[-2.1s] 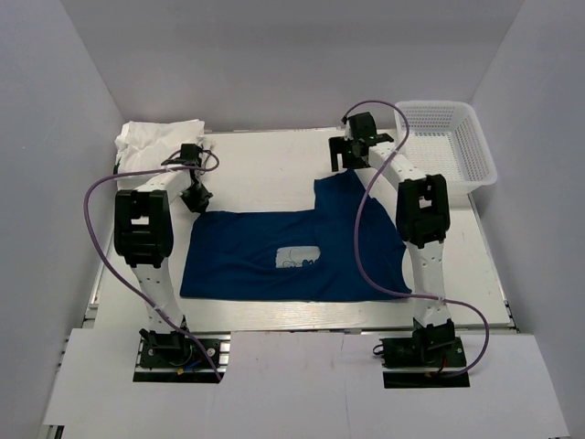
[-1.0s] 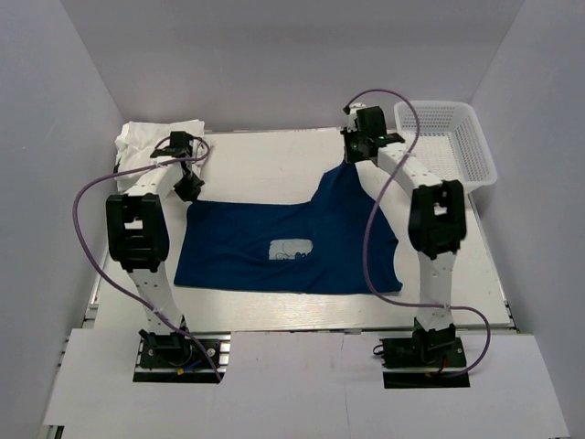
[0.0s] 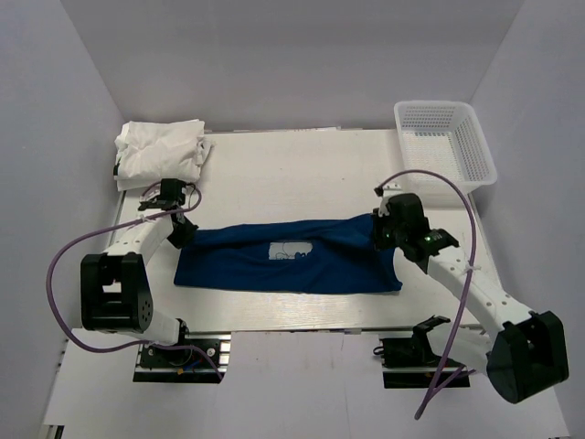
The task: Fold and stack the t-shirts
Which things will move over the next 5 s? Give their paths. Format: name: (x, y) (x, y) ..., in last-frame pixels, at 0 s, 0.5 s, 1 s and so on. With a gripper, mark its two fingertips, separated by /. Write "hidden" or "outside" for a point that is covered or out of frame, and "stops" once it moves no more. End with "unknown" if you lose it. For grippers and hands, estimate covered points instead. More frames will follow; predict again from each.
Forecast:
navy blue t-shirt: (292, 258) (292, 258) (292, 258) (292, 258) (292, 258) (292, 258) (292, 258) (292, 258) (292, 258) (289, 255) (283, 250)
robot's left gripper: (186, 243)/(186, 243) (168, 248)/(190, 227) (181, 244)/(204, 224) (181, 247)/(204, 228) (177, 250)/(201, 230) (182, 259)/(200, 243) (187, 266)/(199, 254) (178, 260)/(193, 242) (190, 255)/(190, 255) (181, 217)/(181, 217) (172, 224)/(172, 224)
robot's right gripper: (371, 237)/(371, 237) (361, 260)/(388, 261) (339, 248)/(363, 245) (320, 256)/(339, 252) (317, 280)/(334, 270) (325, 268)/(347, 260) (326, 269)/(349, 262) (324, 270)/(346, 262) (324, 270)/(347, 262) (325, 271)/(349, 265) (320, 263)/(343, 259)

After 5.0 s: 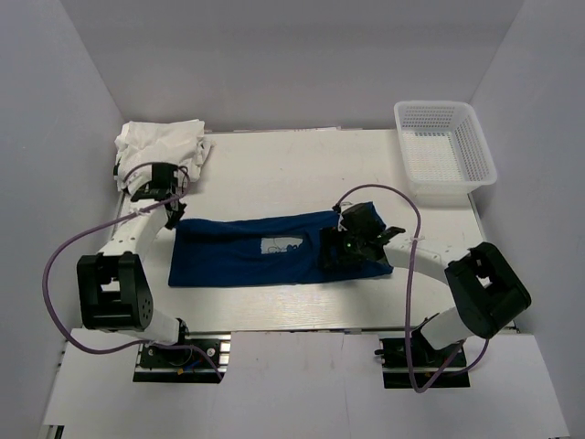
navy blue t-shirt: (283, 250) (283, 251) (283, 251) (282, 251) (278, 245) (285, 236) (285, 236) (292, 235) (309, 233) stops
robot's left gripper: (172, 220)/(172, 220) (163, 254)/(180, 231) (195, 228)/(215, 208) (208, 251)/(228, 233) (231, 289)/(249, 268) (240, 254)/(265, 241) (265, 268)/(292, 271) (274, 285)/(300, 293) (321, 286)/(348, 293) (283, 290)/(314, 294) (261, 321)/(290, 320)
robot's right gripper: (320, 264)/(344, 259) (318, 262)/(341, 257) (323, 257)/(347, 252) (324, 250)/(348, 252) (306, 187)/(329, 188) (306, 180)/(328, 177) (313, 185)/(336, 184) (310, 192)/(332, 191) (312, 179)/(333, 177) (333, 167)/(358, 166) (339, 300)/(360, 303)

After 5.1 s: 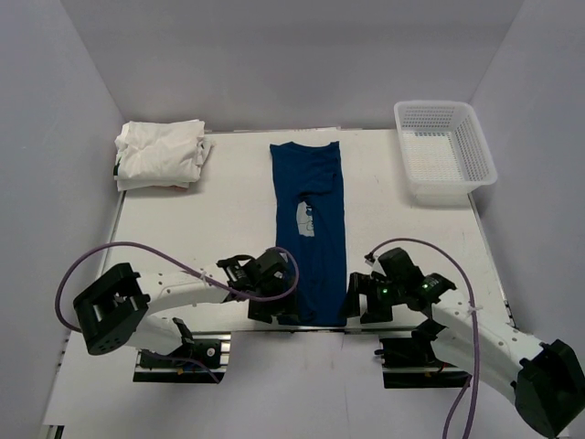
navy blue t-shirt: (309, 233) (309, 233) (306, 239) (306, 222) (303, 208) (303, 203) (303, 202) (303, 202) (300, 195) (299, 190) (299, 190)
robot's left gripper: (272, 320)/(300, 319) (289, 324)/(291, 324) (279, 333)/(279, 333) (282, 287)/(282, 287) (279, 229)/(279, 229) (277, 207)/(277, 207) (268, 208)/(293, 204) (230, 229)/(259, 219) (225, 244)/(254, 233) (233, 240)/(261, 232) (248, 228)/(261, 223)
robot's right gripper: (338, 315)/(359, 320) (325, 319)/(343, 322) (335, 326)/(335, 326) (323, 286)/(323, 286) (329, 229)/(329, 229) (328, 210)/(328, 210) (314, 205)/(338, 206) (296, 218)/(318, 216) (266, 194)/(284, 194) (295, 208)/(316, 206) (305, 249)/(326, 250)

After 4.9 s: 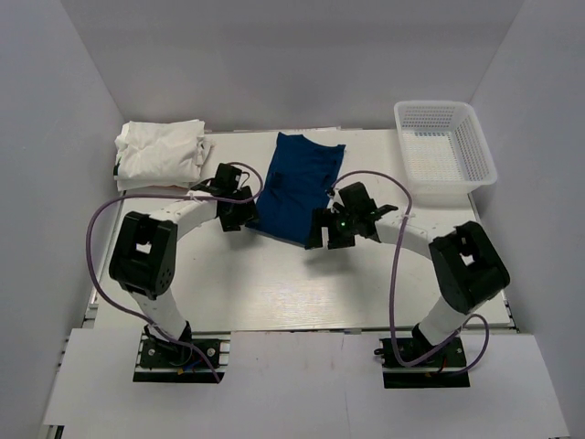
navy blue t-shirt: (299, 190) (297, 193) (287, 209) (285, 240) (284, 243) (284, 237) (284, 236) (284, 236) (284, 236) (283, 237) (280, 239)
robot's left gripper: (241, 228)/(259, 222) (261, 224)/(261, 224) (256, 253)/(256, 253) (254, 243)/(254, 243) (253, 219)/(253, 219) (249, 209)/(261, 203) (248, 207)/(273, 196) (259, 231)/(281, 219) (258, 208)/(281, 197) (262, 258)/(281, 244) (245, 245)/(269, 234)
robot's right gripper: (306, 246)/(327, 246) (302, 242)/(315, 244) (319, 255)/(319, 255) (330, 252)/(330, 252) (326, 233)/(326, 233) (318, 213)/(325, 214) (305, 205)/(325, 209) (298, 220)/(315, 226) (299, 210)/(318, 213) (297, 255)/(314, 260) (299, 246)/(318, 250)

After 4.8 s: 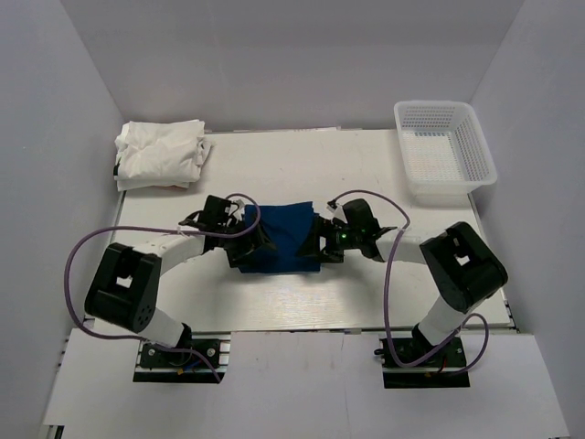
navy blue t-shirt: (280, 239) (280, 239) (280, 238) (277, 221) (245, 188) (220, 165) (203, 144) (190, 124) (175, 131) (166, 141) (162, 145)
robot's left gripper: (255, 262)/(276, 249) (235, 236)/(261, 227) (245, 248)/(259, 243) (255, 228)/(255, 228) (234, 167)/(235, 167) (212, 147)/(213, 147) (191, 135)/(191, 135) (172, 112)/(172, 113) (153, 118)/(154, 119) (138, 134)/(139, 134) (115, 131)/(144, 135)
robot's right gripper: (297, 253)/(313, 259) (304, 231)/(324, 231) (311, 237)/(333, 237) (317, 240)/(339, 240) (333, 242)/(358, 240) (332, 241)/(358, 239) (326, 239)/(351, 237) (321, 235)/(346, 234) (318, 229)/(343, 228) (315, 222)/(340, 221) (313, 217)/(339, 216)

